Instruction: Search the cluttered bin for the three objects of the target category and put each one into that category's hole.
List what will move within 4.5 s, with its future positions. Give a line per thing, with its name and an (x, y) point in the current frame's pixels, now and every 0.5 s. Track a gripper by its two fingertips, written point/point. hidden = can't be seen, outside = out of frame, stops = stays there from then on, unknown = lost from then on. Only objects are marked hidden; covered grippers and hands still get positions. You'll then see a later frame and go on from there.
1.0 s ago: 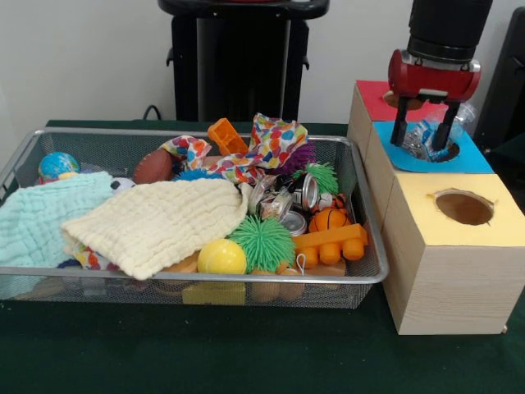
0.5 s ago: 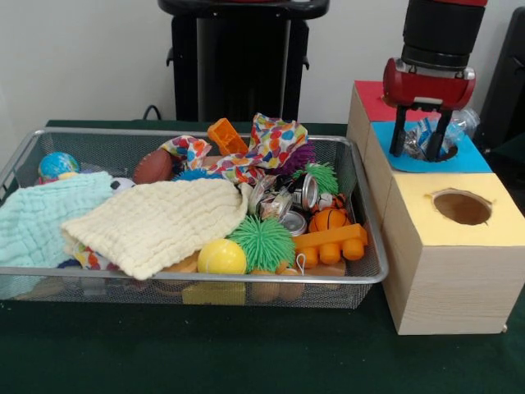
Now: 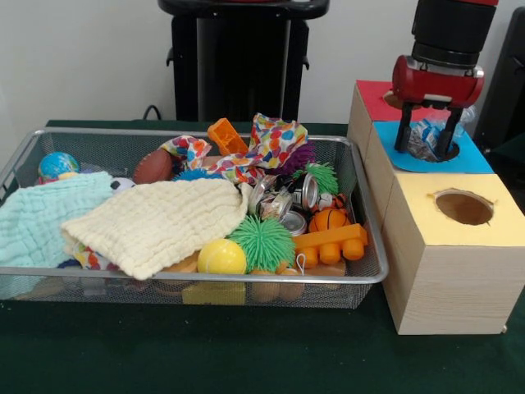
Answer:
crushed clear plastic bottle with blue label: (435, 133) (434, 133) (428, 131) (429, 132) (428, 149) (419, 159) stops
red robot gripper with black fingers: (400, 151)/(440, 157) (399, 148)/(440, 154) (399, 138)/(439, 144) (402, 131)/(443, 136) (405, 126)/(447, 131) (413, 108)/(454, 113) (413, 101)/(456, 108) (387, 109)/(431, 117) (355, 125)/(401, 134) (339, 127)/(385, 136)

